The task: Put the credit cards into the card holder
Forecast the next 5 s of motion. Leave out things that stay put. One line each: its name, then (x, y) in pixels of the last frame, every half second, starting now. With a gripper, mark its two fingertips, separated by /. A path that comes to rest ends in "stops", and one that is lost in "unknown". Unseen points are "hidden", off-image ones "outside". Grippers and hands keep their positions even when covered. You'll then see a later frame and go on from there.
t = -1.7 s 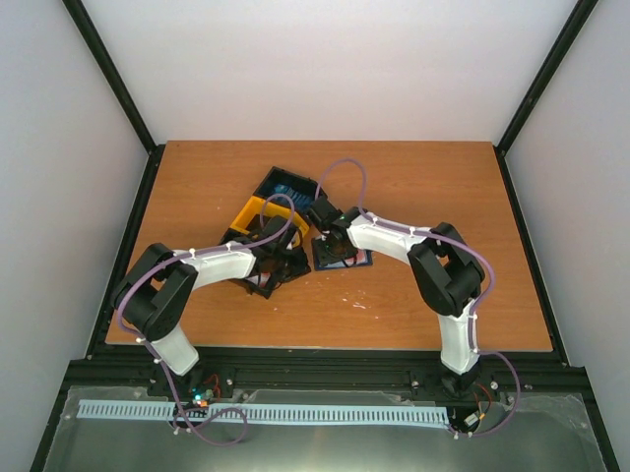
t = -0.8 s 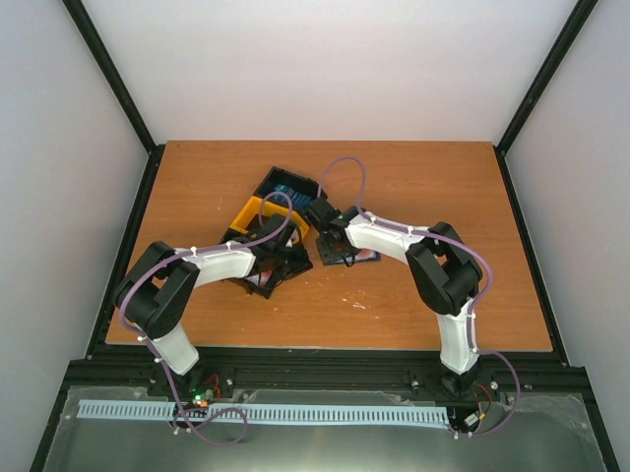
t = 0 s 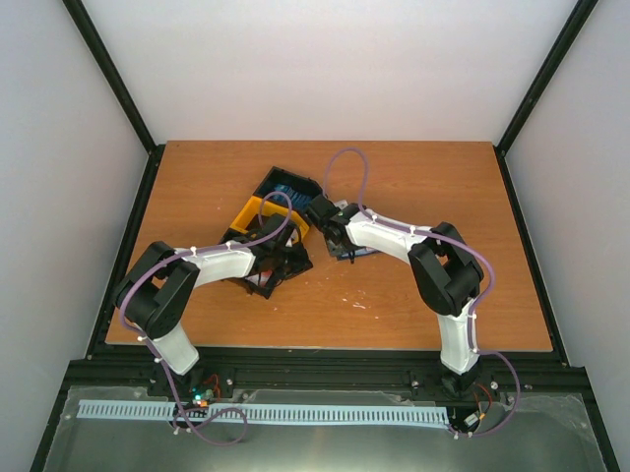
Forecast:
blue card holder: (358, 240) (359, 238) (368, 233) (378, 228) (378, 228) (371, 232) (364, 235) stops
robot's left gripper: (308, 267)/(311, 265) (305, 267)/(309, 265) (306, 266)/(310, 264) (319, 246)/(330, 242) (336, 236)/(351, 230) (336, 239)/(355, 232) (331, 244)/(348, 238) (336, 224)/(348, 221) (341, 230)/(347, 229) (346, 233)/(350, 233) (355, 233)/(361, 232)
robot's right gripper: (344, 244)/(357, 239) (344, 248)/(353, 245) (361, 240)/(362, 240) (388, 216)/(392, 216) (402, 205)/(416, 211) (389, 217)/(400, 223) (380, 245)/(389, 251) (386, 242)/(397, 248) stops

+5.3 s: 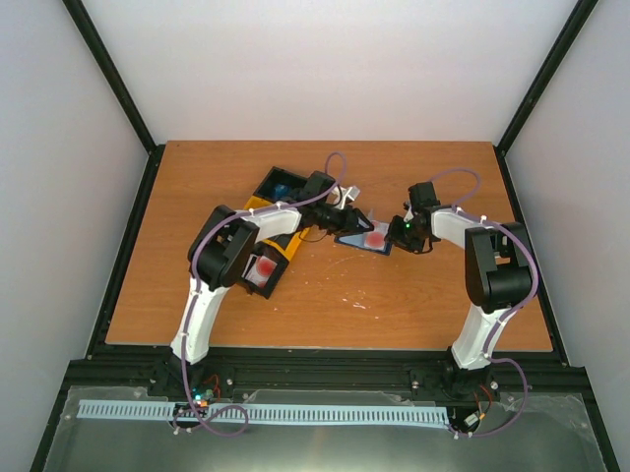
blue card holder: (364, 235) (365, 235) (365, 235) (365, 235) (365, 242) (365, 259) (365, 268) stops
black and yellow card bins: (268, 232) (268, 232) (268, 232) (268, 232) (268, 232) (268, 232) (267, 232) (265, 237) (258, 248) (251, 259) (248, 264)
black VIP card: hidden hidden hidden hidden (274, 231) hidden (273, 231) hidden hidden (246, 262) (246, 261)
robot's left gripper: (365, 231)/(373, 229) (372, 243)/(381, 241) (372, 241)/(381, 241) (338, 209)/(358, 212) (294, 213)/(317, 212) (275, 224)/(295, 224) (267, 215)/(284, 215) (276, 237)/(291, 237) (245, 266)/(261, 266) (244, 247)/(256, 248) (239, 253)/(248, 254)
robot's right gripper: (385, 239)/(394, 244) (395, 237)/(406, 243) (387, 225)/(396, 230) (375, 211)/(388, 215) (354, 217)/(368, 219) (353, 245)/(368, 248) (355, 212)/(371, 216) (356, 216)/(372, 218) (358, 222)/(373, 225) (358, 226)/(374, 229) (359, 228)/(375, 230)

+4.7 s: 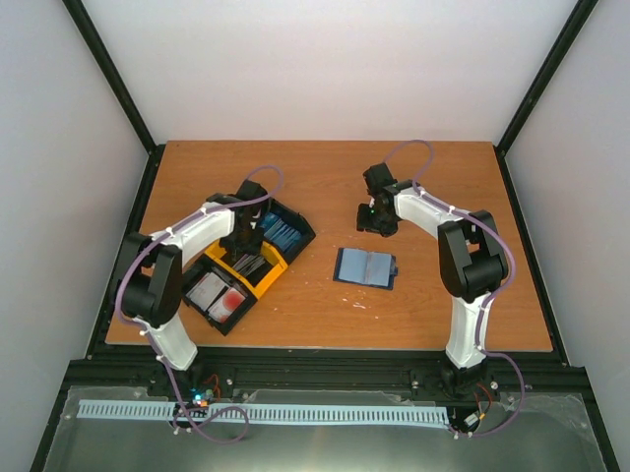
black and yellow card bins: (248, 265) (247, 264) (246, 264) (244, 262) (242, 261) (239, 259) (233, 256) stops
black VIP card: (246, 262) (245, 261) (244, 261) (242, 259) (239, 258) (235, 255) (230, 252) stops
robot's left gripper: (239, 248)/(250, 250) (239, 253)/(245, 254) (237, 251)/(242, 251) (233, 246)/(236, 247) (230, 243)/(232, 243) (221, 243)/(223, 243) (211, 241)/(214, 242) (206, 239)/(214, 239) (204, 239)/(216, 240) stops

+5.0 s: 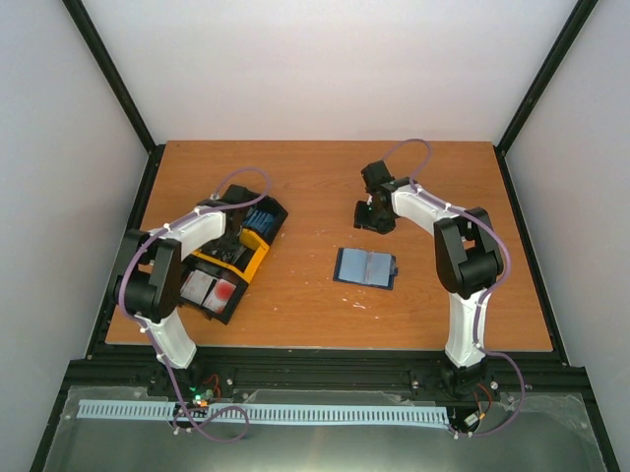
black VIP card: (228, 251) (228, 251) (229, 242) (248, 209) (283, 190) (291, 185) stops
robot's left gripper: (202, 242)/(217, 243) (205, 247)/(214, 249) (208, 242)/(209, 242) (230, 216)/(230, 216) (288, 184)/(288, 184) stops
robot's right gripper: (356, 226)/(371, 229) (356, 227)/(371, 230) (355, 225)/(370, 228) (335, 202)/(351, 207) (303, 178)/(311, 182) (309, 189)/(312, 190) (307, 195)/(308, 194) stops

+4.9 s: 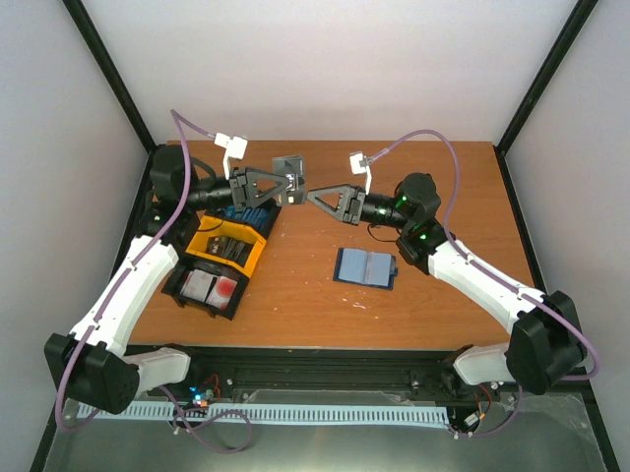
black VIP card: (288, 181) (287, 182) (286, 183) (286, 183) (271, 183) (256, 184) (216, 195) (201, 201) (198, 206) (204, 206) (248, 219)
black VIP card: (288, 179) (287, 180) (286, 181) (286, 181) (287, 171) (286, 162) (261, 192) (225, 227) (219, 241) (223, 246) (223, 247)
robot's left gripper: (287, 181)/(287, 181) (288, 183)/(288, 183) (286, 183)/(286, 183) (286, 184)/(286, 184) (278, 179)/(278, 179) (254, 183)/(254, 183) (213, 193)/(214, 192) (197, 201)/(197, 201) (197, 204)/(197, 204) (201, 205)/(201, 205) (243, 214)/(243, 214)
robot's right gripper: (308, 196)/(309, 195) (307, 196)/(307, 196) (303, 197)/(305, 196) (298, 199)/(300, 198) (285, 194)/(284, 194) (289, 176)/(289, 176) (265, 203)/(265, 203) (224, 251)/(225, 251) (223, 252)/(225, 252) (227, 252)/(239, 253) (280, 219)/(297, 223)

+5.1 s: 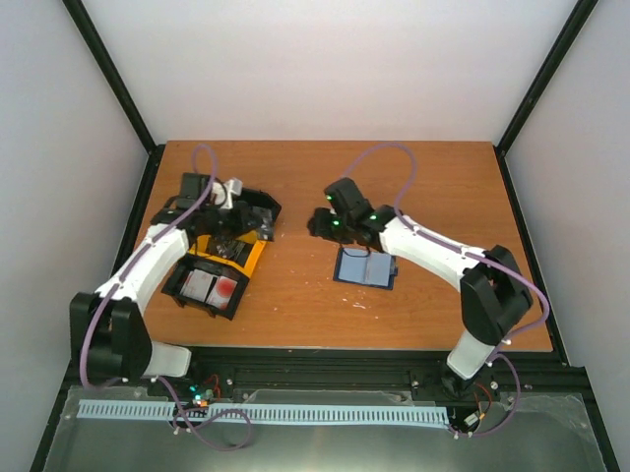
black VIP card: (263, 223) (321, 246) (356, 251) (360, 262) (361, 263) (362, 263) (364, 263) (361, 268) (363, 267) (366, 262) (366, 263)
robot's left gripper: (263, 222)/(263, 222) (322, 241)/(322, 241) (360, 249)/(360, 249) (359, 261)/(359, 261) (360, 263)/(360, 263) (362, 263)/(362, 263) (364, 262)/(364, 262) (360, 268)/(360, 268) (362, 266)/(362, 266) (366, 262)/(366, 262) (366, 262)/(366, 262)
robot's right gripper: (308, 224)/(326, 229) (373, 254)/(390, 259) (388, 270)/(402, 275) (383, 276)/(396, 280) stops

